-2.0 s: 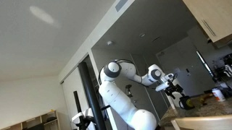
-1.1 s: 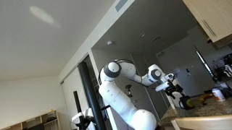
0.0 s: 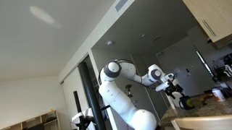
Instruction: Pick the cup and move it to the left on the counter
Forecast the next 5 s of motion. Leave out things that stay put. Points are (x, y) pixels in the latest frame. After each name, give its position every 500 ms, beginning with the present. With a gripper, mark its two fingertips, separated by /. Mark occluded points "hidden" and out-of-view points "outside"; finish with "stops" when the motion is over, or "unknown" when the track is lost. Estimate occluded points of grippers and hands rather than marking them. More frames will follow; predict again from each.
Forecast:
gripper: (185, 95)/(176, 98) (193, 84)/(184, 86) (206, 67)/(195, 70) (212, 61)/(203, 61) (231, 60)/(221, 59) (231, 64)/(221, 63) outside outside outside/(223, 74) outside/(227, 74) outside

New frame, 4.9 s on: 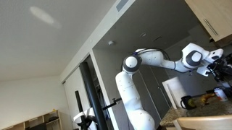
clear plastic cup: hidden hidden hidden hidden hidden hidden hidden hidden hidden (229, 49) (214, 47)
gripper: outside outside outside outside/(231, 79) outside/(231, 80) outside/(230, 82) outside outside outside (222, 46)/(221, 46) (204, 42)/(203, 43)

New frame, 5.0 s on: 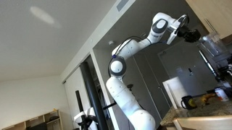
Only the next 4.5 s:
clear plastic cup: (214, 47) (198, 73) (198, 85) (191, 92) (184, 98) (176, 105) (170, 107) (173, 107) (175, 107) (175, 107)
gripper: (204, 42)/(203, 43) (190, 68)/(189, 69) (188, 80)/(187, 80) (182, 85)/(180, 85) (174, 86)/(173, 86) (170, 97)/(169, 98) (163, 100)/(162, 99) (168, 96)/(167, 96) (171, 93)/(168, 93) (184, 76)/(179, 77)

